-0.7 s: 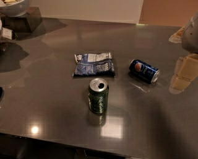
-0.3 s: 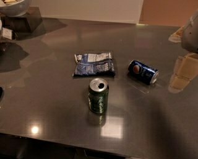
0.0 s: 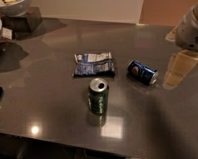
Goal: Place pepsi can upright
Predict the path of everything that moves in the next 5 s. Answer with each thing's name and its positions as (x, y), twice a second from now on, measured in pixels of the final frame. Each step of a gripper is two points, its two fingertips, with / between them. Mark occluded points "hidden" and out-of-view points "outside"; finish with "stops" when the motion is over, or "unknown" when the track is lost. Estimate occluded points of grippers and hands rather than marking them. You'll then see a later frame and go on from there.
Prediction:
blue Pepsi can: (143, 73) (144, 72) (144, 72) (143, 72) (144, 72) (144, 72) (146, 71) (149, 69) (152, 67) (155, 66) (158, 67)
robot gripper: (168, 87)/(167, 39) (154, 84)/(158, 42) (143, 82)/(151, 45) (134, 80)/(144, 48) (130, 80)/(141, 51) (130, 79)/(140, 54) (134, 75)/(142, 58) (138, 71)/(146, 60) (142, 68)/(150, 58) (146, 67)/(153, 56) (151, 68)/(158, 57)

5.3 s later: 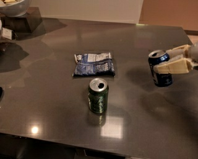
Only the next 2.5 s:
blue Pepsi can: (161, 68) (168, 71) (170, 75) (170, 79) (169, 82) (169, 83)
robot gripper: (156, 69)/(162, 57) (164, 72)/(171, 60) (167, 77)/(174, 65) (169, 82)/(174, 69) (170, 86)/(174, 72) (170, 87)/(174, 72)

